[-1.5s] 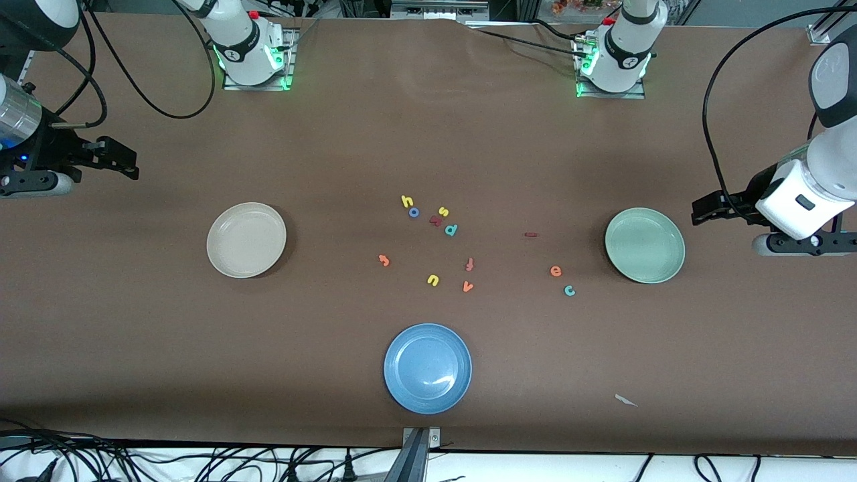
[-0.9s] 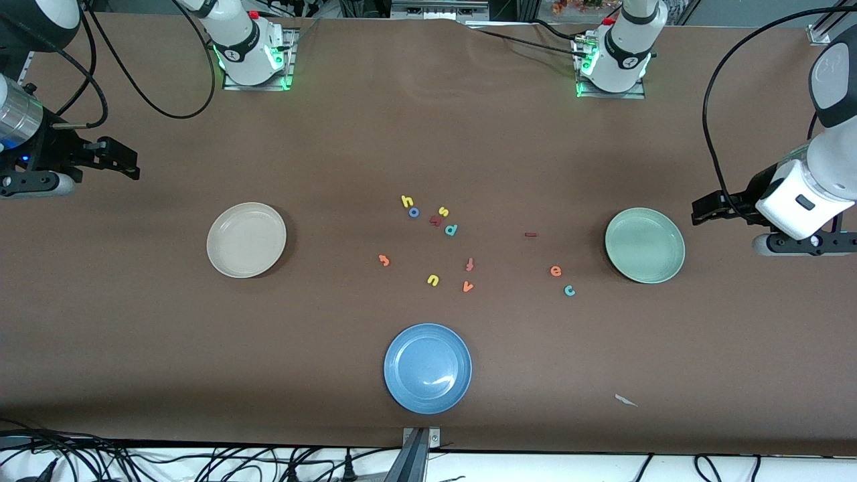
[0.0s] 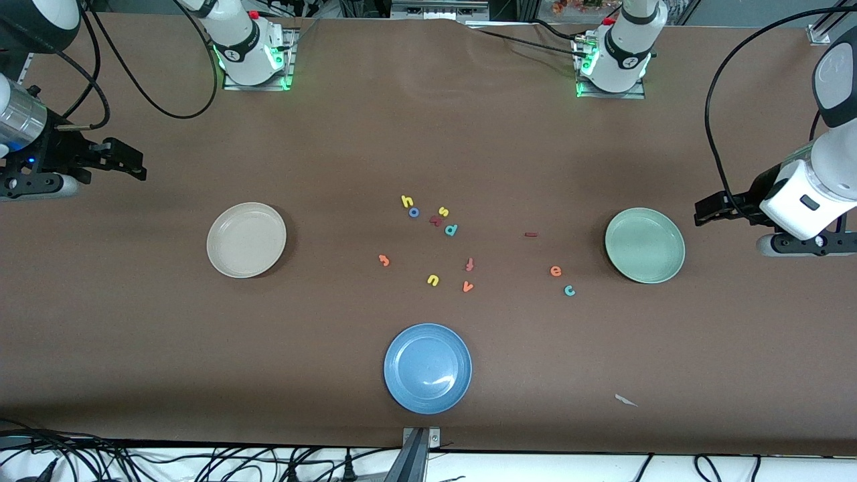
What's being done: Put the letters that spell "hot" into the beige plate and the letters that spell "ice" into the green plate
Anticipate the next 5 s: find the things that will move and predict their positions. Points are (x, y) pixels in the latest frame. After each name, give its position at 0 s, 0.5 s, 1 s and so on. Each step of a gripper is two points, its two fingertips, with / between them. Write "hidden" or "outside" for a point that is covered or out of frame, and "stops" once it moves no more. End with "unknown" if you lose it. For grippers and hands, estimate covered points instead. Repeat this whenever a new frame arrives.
robot's left gripper: (697, 220)/(747, 220) (697, 220)/(748, 220) (699, 220)/(749, 220) (699, 220)/(750, 220) (700, 220)/(750, 220) (694, 224)/(744, 224) (636, 248)/(681, 241) (589, 280)/(624, 260) (559, 298)/(585, 274) (548, 296)/(572, 274) (546, 284)/(566, 266)
robot's right gripper: (88, 177)/(139, 174) (86, 177)/(137, 174) (87, 177)/(138, 174) (86, 177)/(137, 174) (87, 177)/(138, 174) (122, 191)/(172, 188) (199, 220)/(245, 218) (285, 226)/(327, 227) (339, 220)/(379, 224) (387, 212)/(422, 218) (402, 212)/(437, 210)

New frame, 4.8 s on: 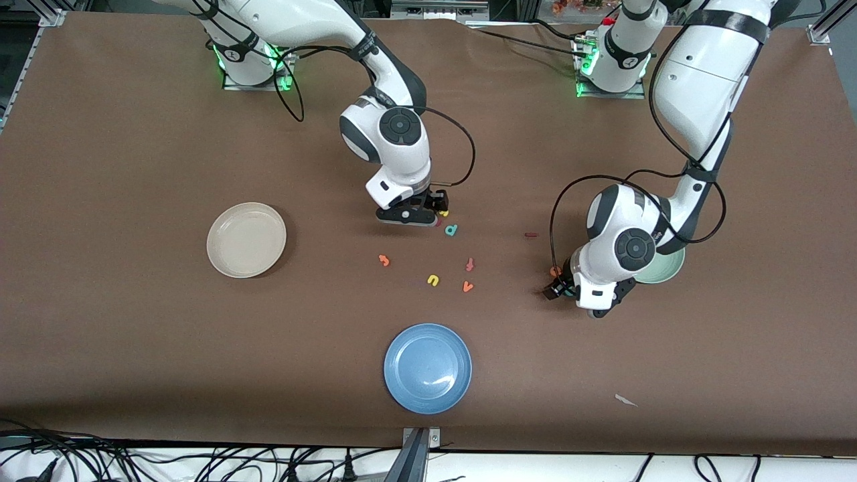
orange letter e: (556, 270) hidden hidden hidden hidden hidden hidden hidden hidden (628, 248) (628, 248)
robot's left gripper: (546, 289)/(568, 269) (546, 282)/(563, 267) (540, 279)/(556, 265) (543, 279)/(558, 265) (546, 276)/(554, 269) (562, 275)/(570, 268) (607, 247)/(618, 244) (628, 239)/(638, 238) (621, 245)/(640, 242) (607, 267)/(639, 253) (575, 296)/(599, 277)
robot's right gripper: (399, 210)/(434, 213) (399, 214)/(433, 209) (394, 214)/(427, 207) (393, 213)/(424, 207) (399, 213)/(421, 208) (403, 213)/(419, 210) (405, 213)/(418, 211) (408, 213)/(418, 212) (388, 219)/(399, 217) (313, 216)/(324, 214) (250, 211)/(261, 207)

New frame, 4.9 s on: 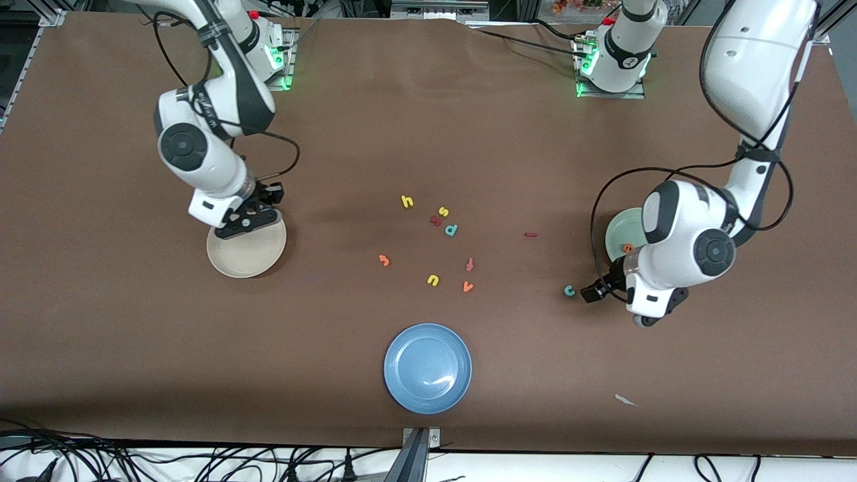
teal letter c: (569, 291) (569, 291) (569, 291) (569, 291) (569, 291) (571, 291) (601, 274) (634, 250) hidden hidden hidden
robot's left gripper: (582, 292)/(608, 273) (553, 304)/(574, 285) (559, 304)/(579, 287) (558, 301)/(575, 287) (561, 299)/(572, 291) (565, 299)/(571, 294) (592, 284)/(599, 280) (640, 244)/(648, 243) (633, 242)/(643, 241) (624, 247)/(657, 241) (563, 251)/(593, 233)
robot's right gripper: (258, 210)/(269, 207) (240, 212)/(259, 206) (245, 211)/(279, 201) (321, 192)/(354, 187) (377, 182)/(409, 176) (389, 187)/(419, 181) (394, 196)/(423, 189) (396, 199)/(423, 192) (400, 202)/(422, 196) (401, 202)/(420, 198) (405, 203)/(415, 200)

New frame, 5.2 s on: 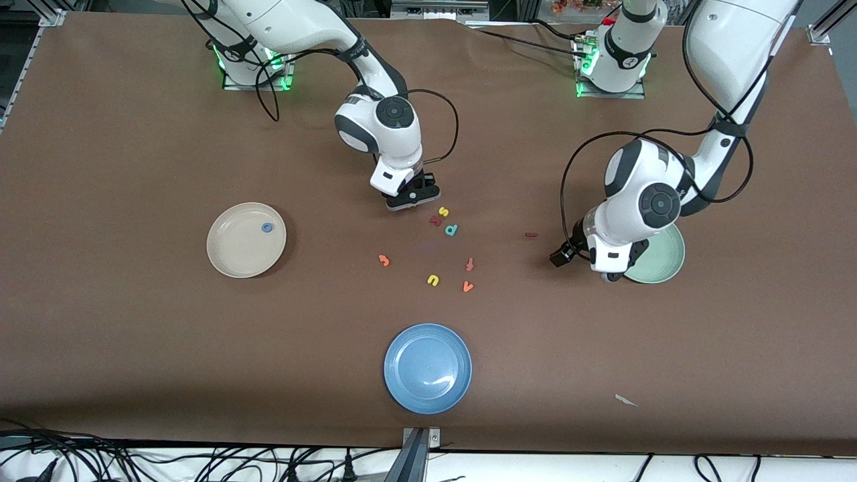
dark red letter i: (532, 234) (532, 234) (532, 234) (532, 234) (532, 234) (532, 234) (532, 234) (532, 234) (532, 234) (533, 238) (566, 255)
robot's left gripper: (552, 256)/(575, 233) (541, 255)/(555, 225) (531, 250)/(541, 219) (530, 248)/(536, 219) (531, 247)/(538, 219) (529, 249)/(535, 222) (529, 248)/(534, 228) (529, 247)/(534, 228) (529, 244)/(532, 234) (531, 242)/(532, 239) (565, 260)/(567, 257)
robot's right gripper: (406, 203)/(415, 201) (381, 215)/(390, 213) (300, 218)/(310, 214) (229, 228)/(242, 223) (220, 230)/(251, 219) (288, 236)/(319, 228) (336, 247)/(366, 242) (353, 256)/(383, 252) (362, 261)/(390, 257) (367, 260)/(391, 256) (373, 261)/(390, 258)

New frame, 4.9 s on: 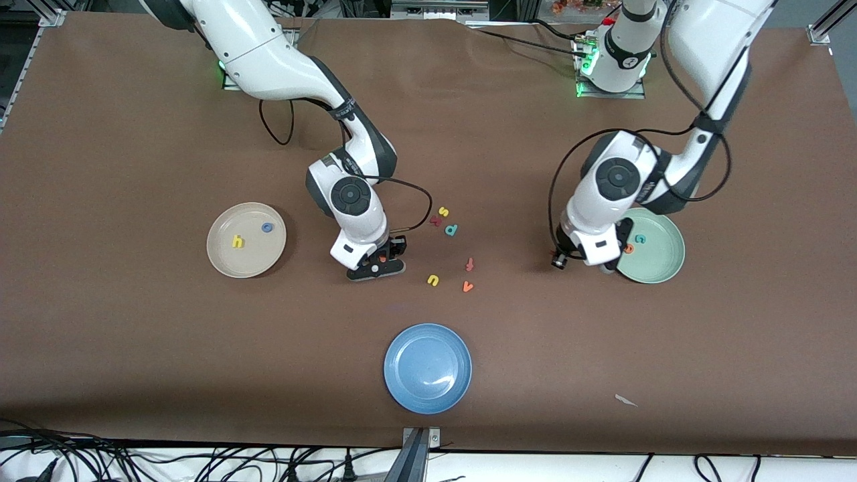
orange letter t: (384, 260) hidden hidden hidden (245, 237) stops
dark red letter i: (556, 254) (610, 256) (653, 246) (665, 250) (660, 256) stops
robot's left gripper: (554, 257)/(556, 254) (610, 253)/(613, 250) (657, 239)/(660, 237) (661, 251)/(665, 250) (660, 261)/(675, 257) (694, 261)/(735, 252) (726, 246)/(777, 243) (733, 228)/(786, 225) (745, 196)/(800, 193) (731, 194)/(785, 191) (720, 199)/(772, 196)
robot's right gripper: (372, 261)/(391, 257) (377, 261)/(386, 260) (372, 264)/(379, 262) (291, 262)/(298, 260) (233, 226)/(246, 222) (216, 227)/(253, 215) (192, 221)/(233, 214) (116, 184)/(165, 179) (98, 173)/(149, 168) (80, 163)/(134, 160) (83, 164)/(137, 161)

